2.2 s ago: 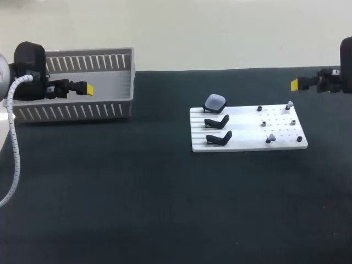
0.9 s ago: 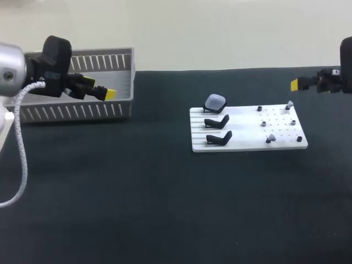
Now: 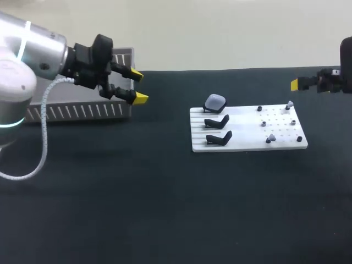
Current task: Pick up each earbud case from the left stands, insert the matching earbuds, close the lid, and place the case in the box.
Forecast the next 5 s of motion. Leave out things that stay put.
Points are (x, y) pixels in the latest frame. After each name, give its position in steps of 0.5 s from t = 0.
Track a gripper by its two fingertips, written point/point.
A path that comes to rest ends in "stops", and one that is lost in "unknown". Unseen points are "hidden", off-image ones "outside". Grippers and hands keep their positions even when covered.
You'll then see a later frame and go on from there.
robot's left gripper: (139, 79)/(144, 100) (151, 81)/(156, 100) (152, 81)/(156, 99) (171, 82)/(173, 102) (187, 89)/(187, 109) (198, 96)/(199, 110) (202, 99)/(203, 110) (205, 99)/(206, 108) (209, 99)/(210, 108) (211, 100)/(212, 109) (212, 101)/(213, 109)

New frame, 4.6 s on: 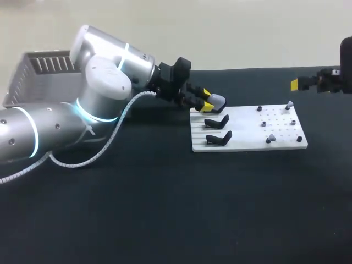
lavender earbud case: (215, 102) (216, 102) (217, 99) (220, 94) (221, 93) (222, 97) (225, 100) stops
robot's left gripper: (211, 100)/(212, 109) (213, 101)/(213, 109) (214, 99)/(215, 106) (219, 91)/(219, 99) (218, 91)/(218, 99) (221, 96)/(221, 104) (223, 99)/(223, 107) stops
robot's right gripper: (293, 87)/(318, 89) (293, 87)/(318, 89) (293, 87)/(318, 89) (293, 87)/(318, 89) (293, 87)/(318, 89) (293, 87)/(318, 89) (293, 87)/(318, 89) (293, 87)/(318, 89) (280, 98)/(304, 95) (257, 113)/(281, 106) (235, 112)/(261, 106)

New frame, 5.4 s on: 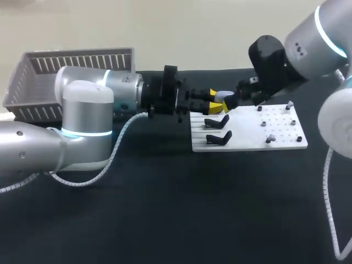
robot's right gripper: (227, 110)/(255, 104) (224, 107)/(253, 101) (225, 107)/(255, 101) (228, 104)/(258, 99) (233, 98)/(264, 94) (246, 90)/(278, 81) (282, 98)/(316, 86) (281, 101)/(313, 89) (274, 107)/(304, 98) (282, 108)/(297, 102) (282, 108)/(295, 103)

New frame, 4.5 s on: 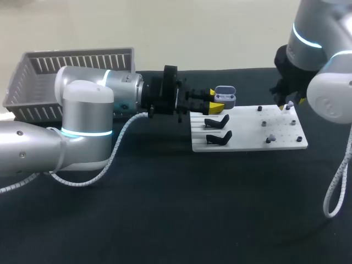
lavender earbud: (290, 104) (290, 104) (290, 104) (290, 104) (290, 104) (290, 104) (290, 102) (285, 103) (270, 109) (257, 106) (249, 97)
robot's right gripper: (282, 108)/(297, 102) (282, 108)/(295, 103) (285, 107)/(296, 103) (287, 107)/(295, 104) (286, 109)/(296, 106) (286, 108)/(294, 105) (287, 106)/(293, 104) (282, 106)/(288, 105) (264, 112)/(271, 112) (255, 110)/(263, 109) (250, 103)/(257, 103)

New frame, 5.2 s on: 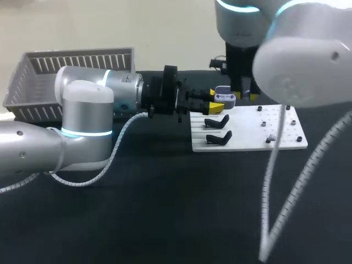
lavender earbud case: (225, 97) (225, 97) (225, 97) (230, 101) stops
lavender earbud: (246, 94) (238, 92) (235, 92) (235, 93) (236, 94) (235, 92) (233, 92) (233, 93) (234, 96) (235, 98) (236, 99)
robot's left gripper: (223, 99)/(223, 107) (223, 99)/(223, 107) (224, 99)/(224, 107) (229, 102)/(229, 110) stops
robot's right gripper: (244, 98)/(251, 99) (237, 94)/(244, 95) (234, 93)/(241, 95) (235, 94)/(241, 97) (237, 94)/(242, 97) (234, 92)/(239, 96) (233, 93)/(238, 96) (233, 93)/(238, 96) (234, 95)/(239, 98) (235, 96)/(240, 99) (230, 94)/(242, 101)

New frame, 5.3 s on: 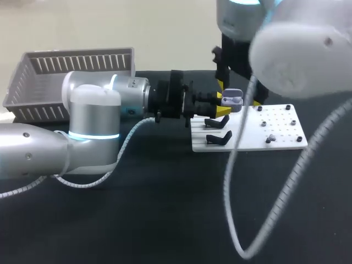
lavender earbud: (272, 138) (272, 138) (272, 138) (272, 138) (272, 138) (272, 138) (272, 138) (272, 138) (272, 138) (275, 133) (279, 128)
robot's right gripper: (227, 90)/(254, 105) (250, 113)/(284, 134) (255, 112)/(288, 135) (262, 127)/(297, 144) (263, 137)/(287, 148) (269, 135)/(284, 143) (268, 135)/(280, 142) (270, 138)/(278, 143) (271, 138)/(277, 142) (271, 135)/(277, 138) (280, 125)/(287, 128)

